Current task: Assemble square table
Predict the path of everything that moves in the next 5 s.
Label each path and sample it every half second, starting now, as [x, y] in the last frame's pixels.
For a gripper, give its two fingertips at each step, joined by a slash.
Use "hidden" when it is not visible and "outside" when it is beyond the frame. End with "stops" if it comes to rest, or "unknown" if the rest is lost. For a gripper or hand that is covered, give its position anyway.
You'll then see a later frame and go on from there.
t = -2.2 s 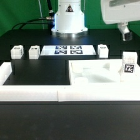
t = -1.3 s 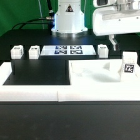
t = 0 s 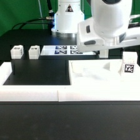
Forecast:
white tagged table leg: [103, 51] [103, 51] [103, 51] [103, 51] [103, 50] [103, 49] [99, 40] [97, 36] [94, 28] [89, 31] [83, 38]
gripper: [100, 53]/[120, 50] [99, 53]/[118, 50] [98, 51]/[116, 50] [96, 52]/[114, 51] [101, 52]/[109, 51] [101, 52]/[109, 52] [95, 38]/[104, 37] [93, 36]/[102, 35] [85, 27]/[96, 24] [83, 29]/[94, 27] [75, 33]/[88, 32]

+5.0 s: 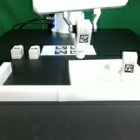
white tagged table leg: [83, 38] [78, 43] [73, 51] [84, 56] [79, 55] [80, 55] [83, 60] [85, 60] [82, 62] [81, 64] [81, 66]
gripper: [75, 33]/[88, 32] [70, 38]/[83, 37] [66, 46]/[79, 45] [78, 52]/[91, 51] [75, 52]/[88, 51] [73, 48]/[86, 48] [78, 56]/[91, 56] [79, 55]/[92, 55] [75, 55]/[88, 55] [75, 61]/[87, 61] [68, 62]/[94, 62]

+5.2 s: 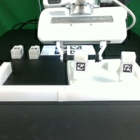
white tagged table leg: [80, 66] [81, 66] [81, 66] [82, 66] [84, 66] [86, 66] [85, 67] stops
white square tabletop: [103, 74] [103, 74] [103, 74] [104, 74] [106, 74] [108, 75] stops
white tagged table leg: [128, 67] [128, 67] [128, 67] [129, 68] [131, 68] [133, 68] stops
gripper: [67, 62]/[95, 62] [67, 62]/[95, 62] [74, 61]/[103, 59] [66, 62]/[94, 61] [74, 62]/[87, 62] [82, 60]/[92, 63] [85, 61]/[89, 65] [86, 61]/[89, 66] [76, 61]/[94, 67] [71, 63]/[99, 65] [76, 64]/[93, 65]

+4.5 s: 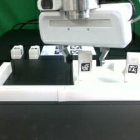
white tagged table leg: [85, 67] [85, 67] [84, 67] [84, 67] [84, 68] [84, 68] [84, 68] [82, 68] [82, 68] [83, 68] [83, 68]
gripper: [71, 63]/[99, 65] [76, 64]/[93, 65] [77, 64]/[87, 67] [79, 63]/[81, 67] [76, 62]/[80, 69] [68, 64]/[87, 67] [67, 67]/[95, 65] [72, 67]/[89, 66] [76, 67]/[87, 69] [78, 65]/[82, 70] [74, 63]/[93, 67]

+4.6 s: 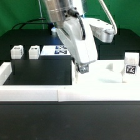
gripper: [78, 65]/[82, 70] [73, 64]/[95, 65] [71, 69]/[98, 65] [76, 68]/[89, 68] [80, 68]/[88, 70] [86, 68]/[85, 73] [79, 66]/[88, 72] [71, 68]/[94, 70] [76, 73]/[96, 72] [80, 72]/[90, 73] [86, 71]/[88, 75]

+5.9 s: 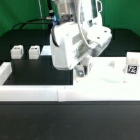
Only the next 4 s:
gripper: [87, 70]/[83, 75] [93, 61]/[85, 71] [99, 49]/[93, 57] [99, 50]/[93, 58] [97, 49]/[95, 57] [90, 47]/[103, 51] [75, 52]/[99, 51] [70, 57]/[97, 56] [72, 61]/[97, 60]

